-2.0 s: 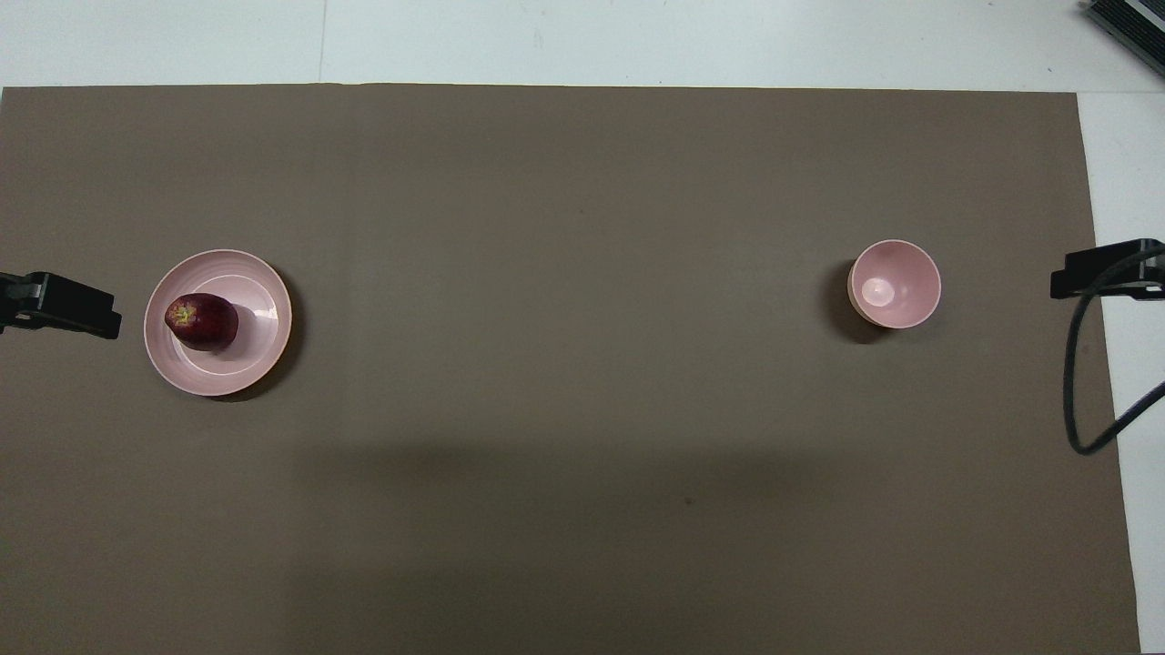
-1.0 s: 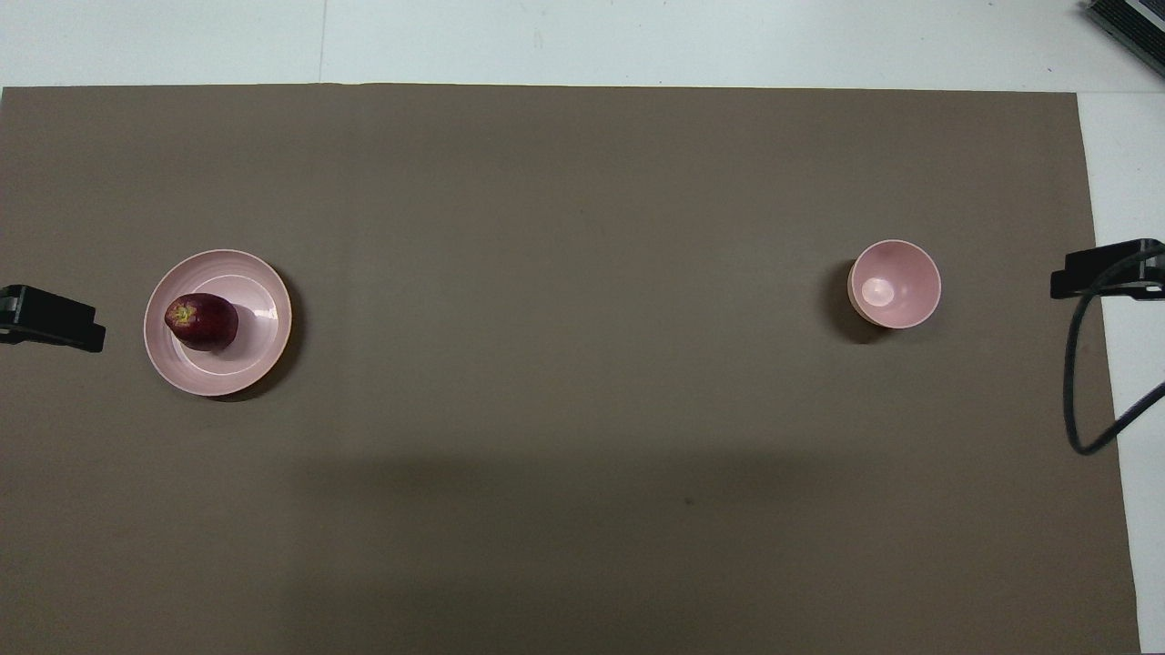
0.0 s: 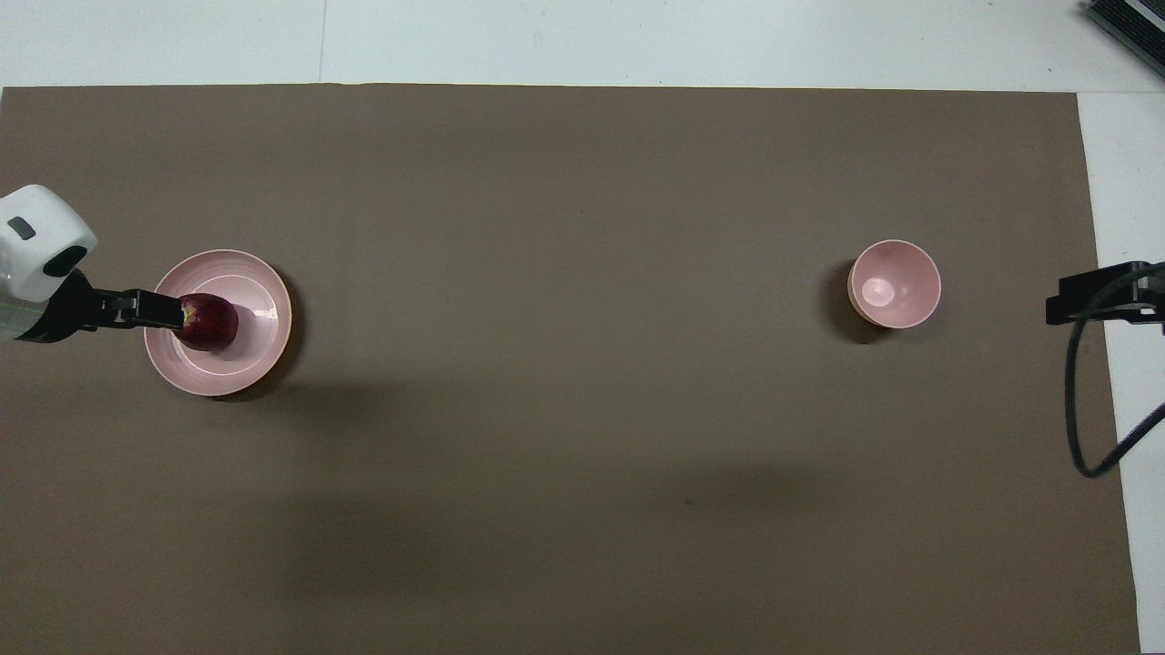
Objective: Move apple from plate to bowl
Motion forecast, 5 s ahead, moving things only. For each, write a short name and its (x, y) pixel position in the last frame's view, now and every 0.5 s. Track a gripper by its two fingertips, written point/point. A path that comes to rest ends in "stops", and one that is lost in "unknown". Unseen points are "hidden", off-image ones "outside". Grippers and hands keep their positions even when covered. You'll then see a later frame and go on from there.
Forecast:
dark red apple: (202, 322) (202, 322) (202, 322) (207, 316) (253, 301) (313, 309) (402, 316) (501, 319) (594, 338) (654, 359) (669, 362)
robot's left gripper: (172, 318)/(89, 320) (206, 311)/(133, 313) (233, 324)/(168, 325) (235, 321)/(180, 327) (274, 295)/(224, 315) (375, 296)/(333, 336) (456, 296)/(427, 347) (538, 287)/(523, 350) (630, 307)/(620, 378) (666, 321)/(661, 393) (681, 321)/(680, 393)
robot's right gripper: (1163, 321)/(1058, 310) (1161, 330)/(1054, 325) (1142, 330)/(1040, 334) (1089, 318)/(997, 327) (955, 297)/(886, 302) (816, 290)/(776, 294) (752, 295)/(724, 291) (714, 301)/(694, 297) (683, 318)/(672, 311) (708, 340)/(714, 334) (690, 348)/(691, 347)

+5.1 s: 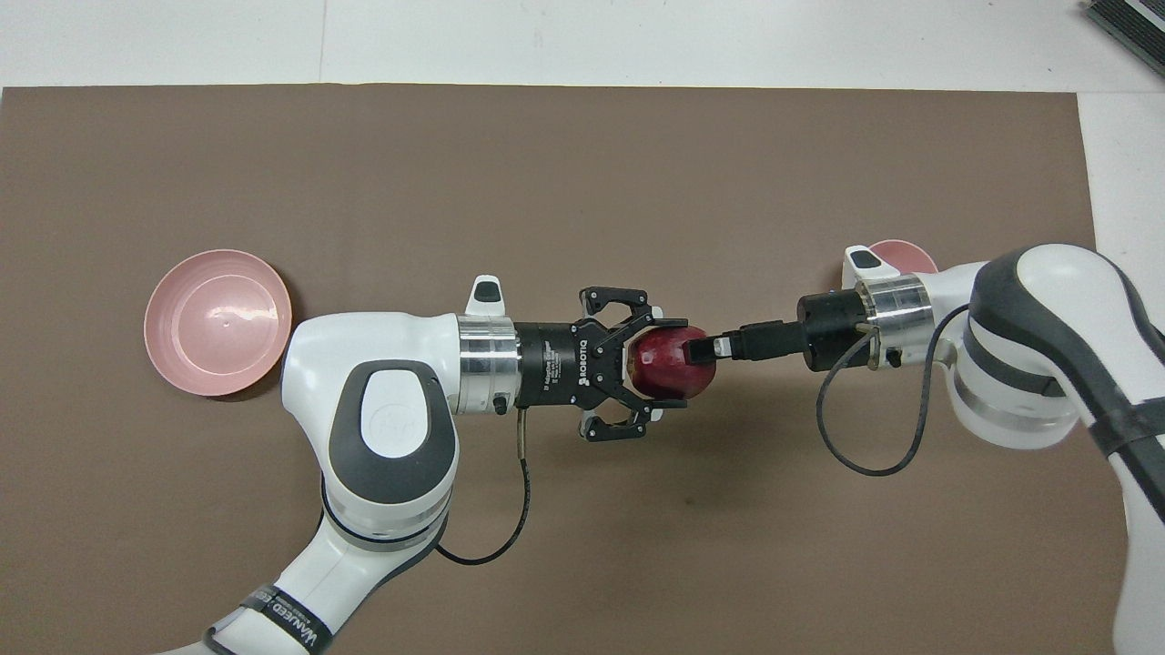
dark red apple: (672, 362) (681, 366) (680, 366) (686, 367) (728, 376) (792, 365) (868, 317) (907, 285) (903, 278) (894, 279) (892, 280)
robot's left gripper: (683, 324)/(683, 396) (691, 328)/(692, 400) (690, 328)/(690, 399) (679, 312)/(682, 399) (608, 275)/(608, 355) (505, 267)/(480, 334) (417, 247)/(371, 301) (303, 259)/(233, 290) (209, 269)/(111, 275) (188, 267)/(86, 271) (184, 267)/(82, 272)
robot's right gripper: (689, 350)/(690, 351) (682, 362)/(682, 366) (680, 361)/(680, 365) (682, 359)/(681, 365) (739, 366)/(723, 384) (800, 358)/(771, 383) (895, 298)/(854, 334) (950, 258)/(909, 304) (922, 251)/(887, 297) (922, 250)/(881, 303) (931, 266)/(874, 308)

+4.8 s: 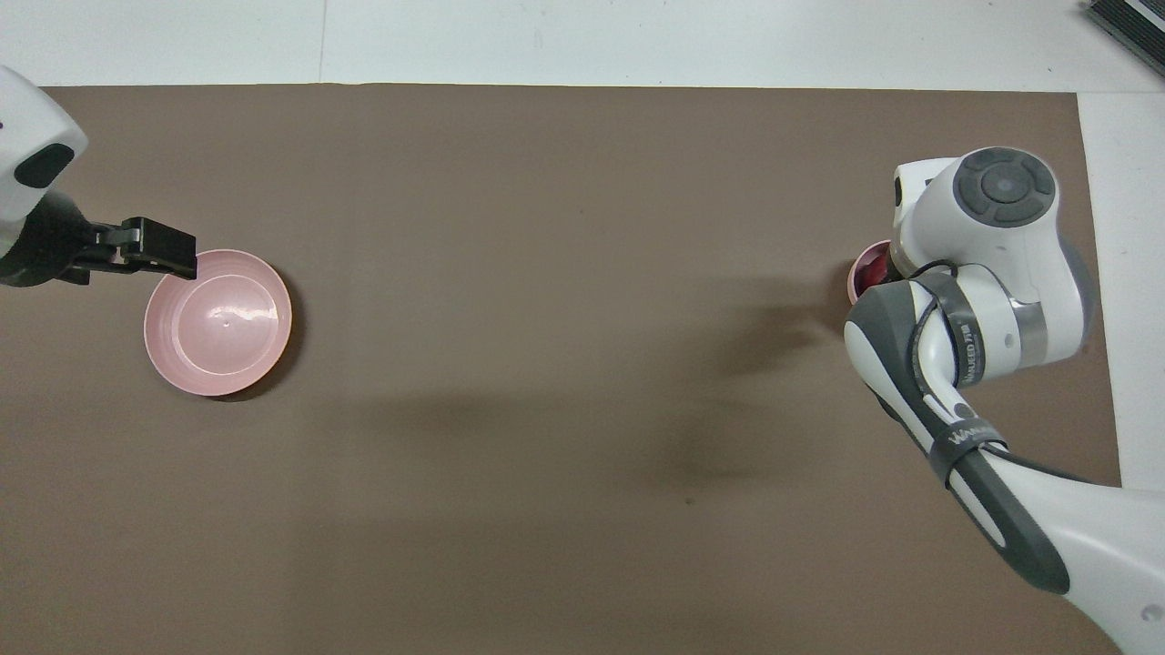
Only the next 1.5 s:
robot's right gripper: (919, 258)/(875, 308) (929, 280)/(856, 296) (954, 276)/(875, 265) (1035, 300)/(942, 286)

